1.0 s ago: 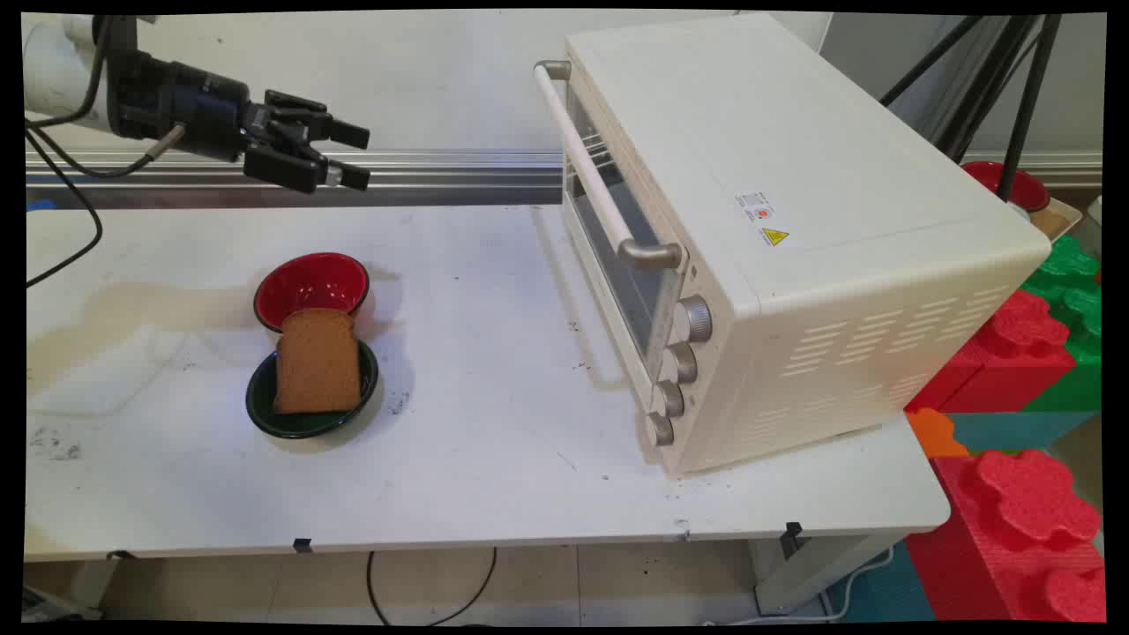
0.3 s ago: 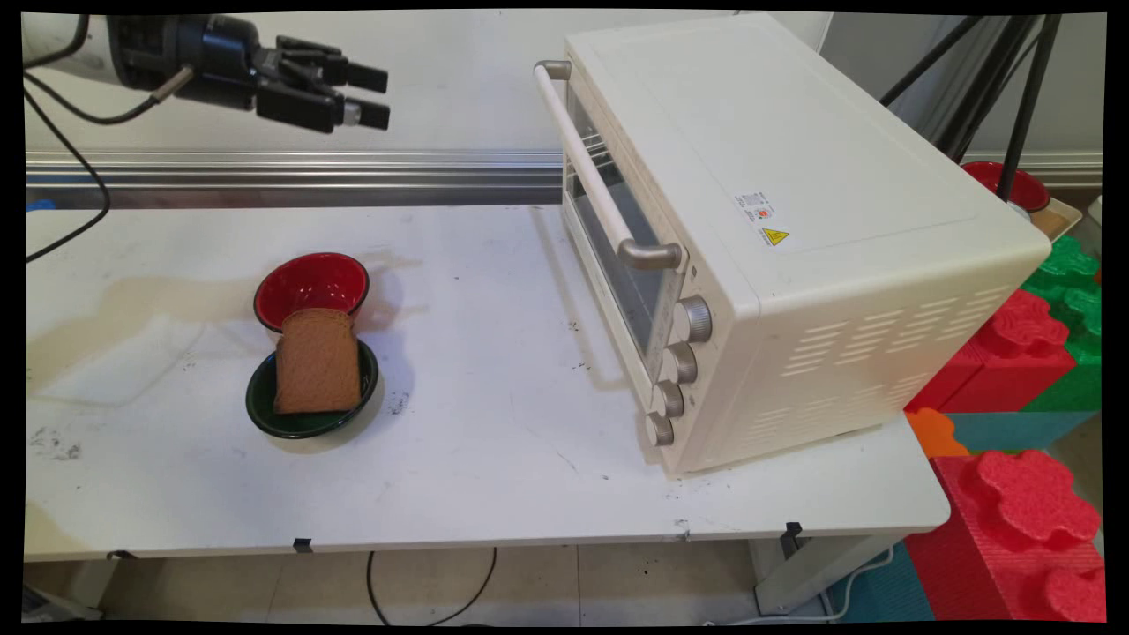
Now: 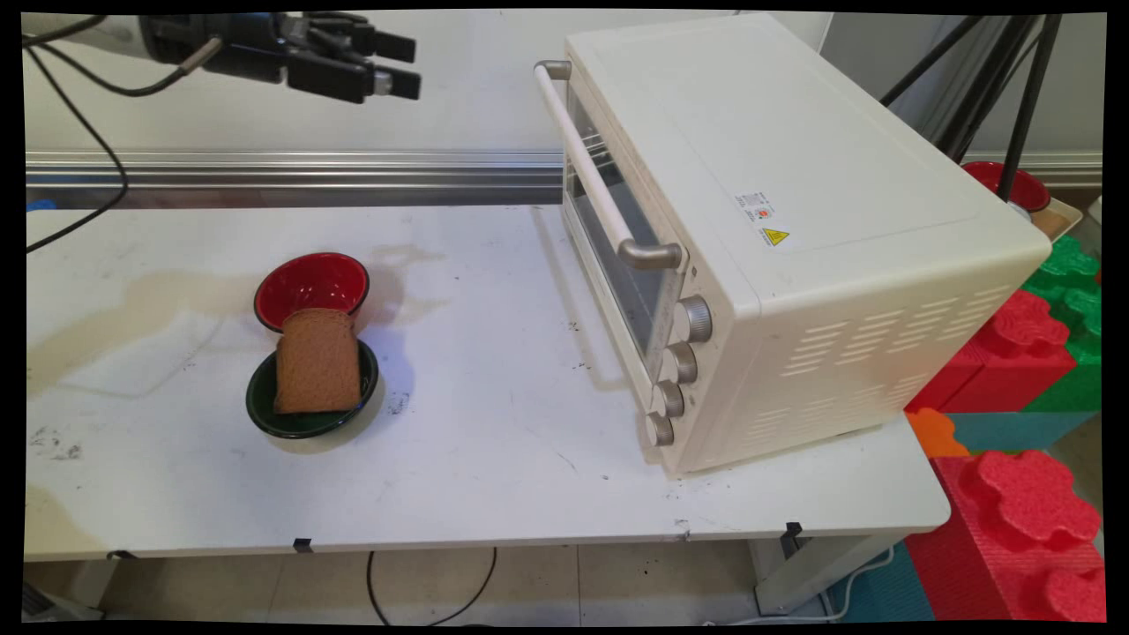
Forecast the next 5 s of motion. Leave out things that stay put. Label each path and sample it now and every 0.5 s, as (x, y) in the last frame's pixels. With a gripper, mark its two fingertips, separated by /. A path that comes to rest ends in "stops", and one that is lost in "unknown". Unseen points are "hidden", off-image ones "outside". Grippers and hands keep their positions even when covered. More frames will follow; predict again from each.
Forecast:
toaster oven glass door with handle: (610, 228) (610, 228) (610, 228) (610, 228) (610, 228) (608, 228) (598, 230) (587, 232) (571, 239) (547, 254) (524, 270)
black robot gripper: (418, 86)/(415, 51) (480, 80)/(469, 43) (540, 95)/(524, 53) (557, 102)/(544, 72) (575, 109)/(564, 92) (586, 117)/(577, 110) (570, 130)/(561, 123) (553, 142)/(546, 135) (530, 165)/(523, 157) (495, 201)/(489, 193) (460, 238)/(455, 229)

